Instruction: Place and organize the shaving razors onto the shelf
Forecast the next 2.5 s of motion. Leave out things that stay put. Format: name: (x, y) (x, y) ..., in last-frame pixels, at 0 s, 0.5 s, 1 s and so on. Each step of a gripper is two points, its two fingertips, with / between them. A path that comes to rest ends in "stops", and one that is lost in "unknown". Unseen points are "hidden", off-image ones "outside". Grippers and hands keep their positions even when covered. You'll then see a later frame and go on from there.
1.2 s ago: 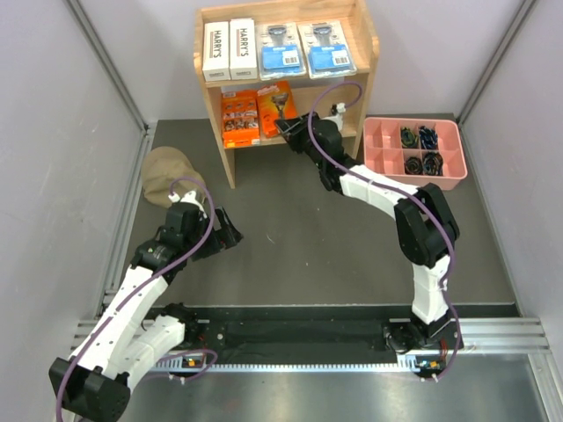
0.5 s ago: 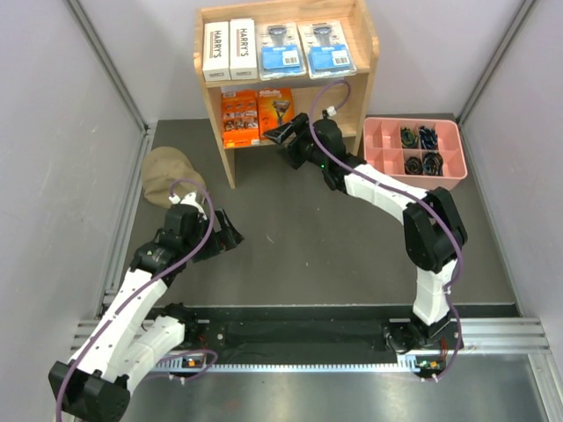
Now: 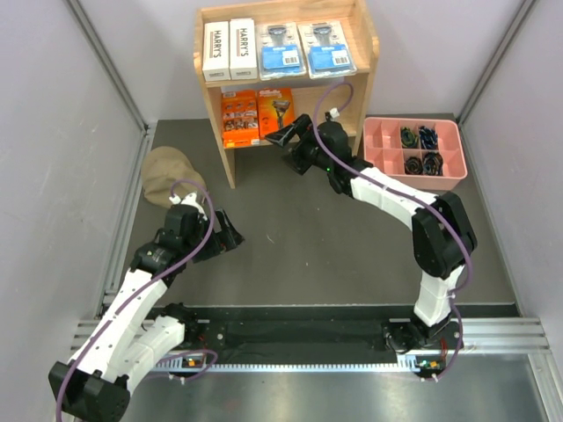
robot's left gripper: (216, 249)/(242, 239) (217, 248)/(243, 238) (218, 239)/(244, 230) (216, 231)/(243, 222) stops
robot's right gripper: (267, 138)/(280, 157) (264, 141)/(279, 158) (270, 172)/(295, 179) (332, 212)/(364, 216) (365, 239)/(396, 247) (359, 239)/(389, 248)

